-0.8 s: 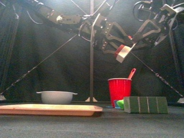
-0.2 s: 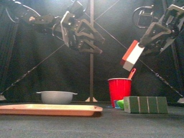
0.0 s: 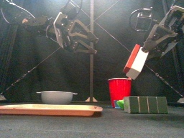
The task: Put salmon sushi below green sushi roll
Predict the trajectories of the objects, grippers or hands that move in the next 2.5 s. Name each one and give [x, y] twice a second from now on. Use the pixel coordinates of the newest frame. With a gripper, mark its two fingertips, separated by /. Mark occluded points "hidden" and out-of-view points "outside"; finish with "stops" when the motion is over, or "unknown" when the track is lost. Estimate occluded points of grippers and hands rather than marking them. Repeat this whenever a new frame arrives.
salmon sushi block: [136, 62] [139, 78] [139, 92] [148, 95] [158, 97] [163, 99]
left gripper: [98, 41]/[96, 53] [98, 47]/[96, 57] stops
right gripper: [143, 51]/[141, 55] [147, 65]/[142, 62] [149, 81]/[142, 75] [163, 88]/[152, 81] [176, 94]/[162, 87] [183, 98]/[167, 91]

